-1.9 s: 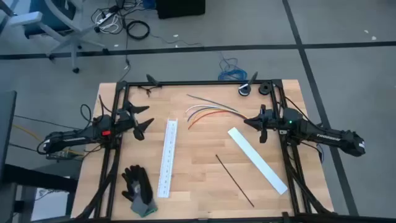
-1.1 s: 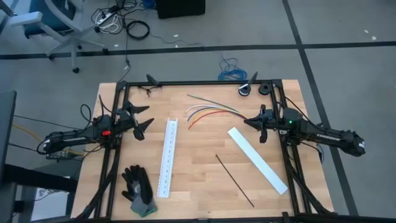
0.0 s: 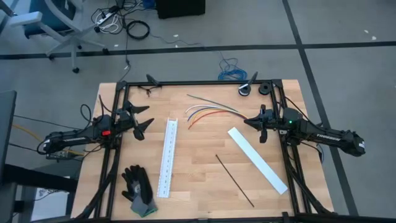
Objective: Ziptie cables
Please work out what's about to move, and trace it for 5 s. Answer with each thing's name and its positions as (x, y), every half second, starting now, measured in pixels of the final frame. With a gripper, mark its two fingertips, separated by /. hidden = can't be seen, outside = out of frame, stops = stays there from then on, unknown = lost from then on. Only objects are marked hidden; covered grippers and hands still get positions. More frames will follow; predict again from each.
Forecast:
robot's left gripper: (150, 107)/(154, 119) (150, 107)/(154, 119) (150, 107)/(154, 119) (150, 107)/(154, 119) (149, 107)/(154, 119) (149, 107)/(154, 119) (153, 111)/(156, 120) (178, 124)/(179, 131) (204, 139)/(202, 146) (216, 148)/(213, 154) (218, 151)/(214, 157)

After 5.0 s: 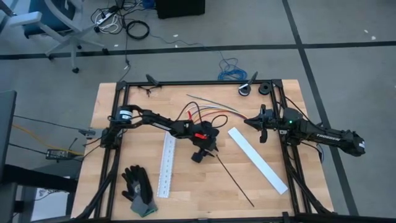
black zip tie: (235, 180) (235, 181) (234, 180) (237, 174) (227, 166) (216, 155) (209, 146) (208, 149) (207, 152) (207, 152) (204, 157)
robot's left gripper: (218, 151)/(214, 157) (218, 154)/(215, 157) (218, 156)/(216, 159) (216, 157)/(216, 157) (206, 149)/(206, 149) (188, 138)/(188, 138) (185, 133)/(185, 134) (180, 138)/(180, 139) (180, 140)/(179, 141) (182, 138)/(181, 139) (182, 138)/(182, 139)
robot's right gripper: (244, 121)/(244, 121) (244, 121)/(244, 121) (244, 120)/(244, 120) (244, 121)/(244, 120) (244, 120)/(244, 120) (245, 117)/(245, 117) (233, 125)/(233, 125) (197, 130)/(197, 128) (184, 140)/(183, 135) (184, 142)/(183, 139) (184, 142)/(184, 142)

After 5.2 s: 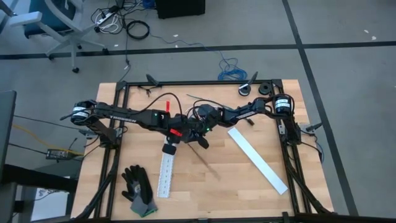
black zip tie: (202, 160) (196, 162) (195, 160) (196, 152) (193, 152) (191, 151) (190, 151) (189, 151) (190, 152) (189, 151) (188, 148)
robot's left gripper: (184, 137)/(183, 139) (185, 134)/(183, 140) (176, 128)/(176, 134) (176, 125)/(177, 131) (181, 124)/(182, 130) (187, 126)/(187, 131) (187, 127)/(188, 130) (187, 128)/(188, 128) (187, 127)/(187, 127) (186, 126)/(186, 126) (185, 123)/(185, 123)
robot's right gripper: (184, 142)/(184, 142) (183, 141)/(183, 141) (183, 140)/(183, 140) (187, 131)/(187, 131) (184, 129)/(184, 129) (184, 129)/(184, 129) (184, 130)/(184, 130) (184, 130)/(184, 130) (184, 131)/(184, 130) (189, 133)/(188, 128) (200, 135)/(200, 131)

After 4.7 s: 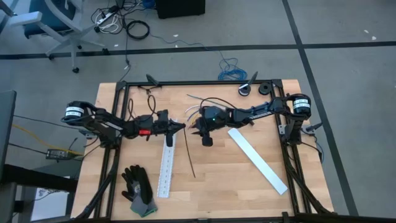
black zip tie: (188, 151) (187, 147) (187, 142) (186, 139) (186, 137) (187, 135) (187, 131) (186, 127) (182, 124) (180, 121) (179, 120)
robot's left gripper: (186, 126)/(186, 126) (185, 121)/(185, 121) (187, 116)/(187, 116) (186, 112)/(186, 112) (187, 112)/(187, 112) (188, 110)/(188, 110) (187, 109)/(187, 109) (188, 111)/(188, 111) (184, 111)/(184, 111) (178, 110)/(178, 110) (177, 109)/(177, 109)
robot's right gripper: (192, 134)/(192, 129) (202, 136)/(201, 131) (192, 140)/(190, 137) (187, 145)/(184, 143) (190, 148)/(187, 147) (189, 149)/(188, 149) (187, 146)/(187, 146) (183, 136)/(183, 136) (181, 135)/(181, 135) (179, 130)/(179, 130) (178, 127)/(178, 127)

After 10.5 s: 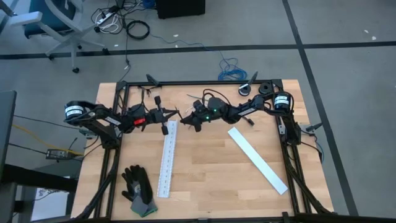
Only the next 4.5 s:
black zip tie: (181, 118) (181, 116) (182, 116) (182, 117) (182, 118) (183, 117) (195, 119) (200, 119) (202, 118) (204, 118)
robot's left gripper: (179, 111)/(179, 111) (183, 113)/(183, 113) (183, 115)/(183, 115) (183, 115)/(183, 115) (184, 117)/(184, 117) (185, 116)/(185, 116) (197, 118)/(197, 118) (205, 116)/(205, 116) stops
robot's right gripper: (180, 120)/(180, 120) (180, 119)/(180, 119) (181, 120)/(181, 120) (186, 121)/(185, 119) (204, 118)/(204, 115) (234, 121)/(236, 117) (251, 123)/(253, 120) (252, 126)/(254, 124) (246, 125)/(246, 125) (227, 134)/(227, 134)

